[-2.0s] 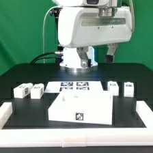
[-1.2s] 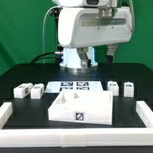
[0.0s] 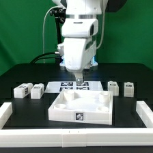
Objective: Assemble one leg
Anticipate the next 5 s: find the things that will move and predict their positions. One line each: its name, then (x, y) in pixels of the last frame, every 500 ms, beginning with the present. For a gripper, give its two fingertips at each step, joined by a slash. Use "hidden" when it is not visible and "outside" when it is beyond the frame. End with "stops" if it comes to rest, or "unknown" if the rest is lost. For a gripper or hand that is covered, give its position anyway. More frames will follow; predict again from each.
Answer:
white square tabletop: (82, 107) (82, 107) (82, 107) (82, 107) (82, 107) (86, 109) (102, 115) (113, 117) stops
robot gripper: (80, 84)/(87, 76) (83, 90)/(85, 81) (83, 94)/(85, 86) (82, 99)/(84, 91) (82, 99)/(83, 95) (84, 99)/(84, 97) (96, 105)/(95, 103) (104, 109)/(103, 102) (103, 110)/(102, 97) (103, 108)/(102, 96) (103, 94)/(109, 85)

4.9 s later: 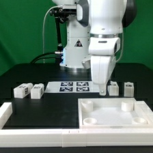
robot gripper: (103, 95)/(108, 85) (104, 92)/(114, 83) (105, 88)/(125, 84) (111, 85)/(137, 84) (114, 84)/(141, 84) (114, 84)/(138, 84) (117, 85)/(141, 85) (118, 86)/(142, 87) (118, 86)/(143, 87) (118, 87)/(142, 88) (118, 90)/(142, 91)

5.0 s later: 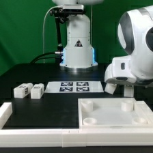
white table leg: (129, 89) (129, 89) (131, 89) (127, 76) (125, 68) (125, 70) (123, 71) (130, 75) (142, 86) (142, 99) (140, 103)
white table leg: (111, 87) (107, 87) stops
robot gripper: (118, 90)/(142, 91) (116, 90)/(140, 91) (125, 91)/(136, 91) (121, 76)/(133, 76) (118, 68)/(131, 68) (117, 70)/(131, 70) (116, 72)/(130, 71) (122, 77)/(137, 75) (133, 88)/(149, 86) (133, 101)/(148, 99) (131, 105)/(148, 103)

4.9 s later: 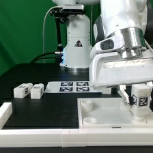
white table leg: (140, 102) (139, 106) stops
robot gripper: (131, 104)/(148, 102) (131, 109)/(147, 106) (123, 109)/(152, 105) (123, 110)/(152, 105) (122, 108)/(152, 104) (125, 105)/(152, 99) (126, 104)/(151, 100) (127, 103)/(148, 102) (129, 103)/(145, 104) (127, 101)/(149, 108) (125, 101)/(152, 107)

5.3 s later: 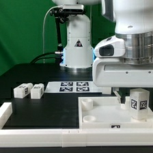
robot gripper: (123, 103)/(152, 103) (127, 105)/(149, 104) (131, 108)/(145, 104) (129, 106)/(146, 107) (131, 104)/(142, 111) (129, 102)/(148, 113) (125, 104)/(152, 110) (123, 108)/(152, 104) (129, 108)/(147, 105) (129, 106)/(146, 109) (132, 104)/(143, 112)

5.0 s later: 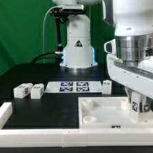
robot gripper: (132, 104)/(143, 112) (130, 102)/(148, 114) (127, 104)/(152, 110) (125, 107)/(152, 106) (128, 109)/(150, 106) (131, 107)/(147, 109) (132, 105)/(145, 112) (131, 104)/(149, 112) (127, 105)/(152, 111) (125, 109)/(152, 106) (125, 110)/(152, 104)

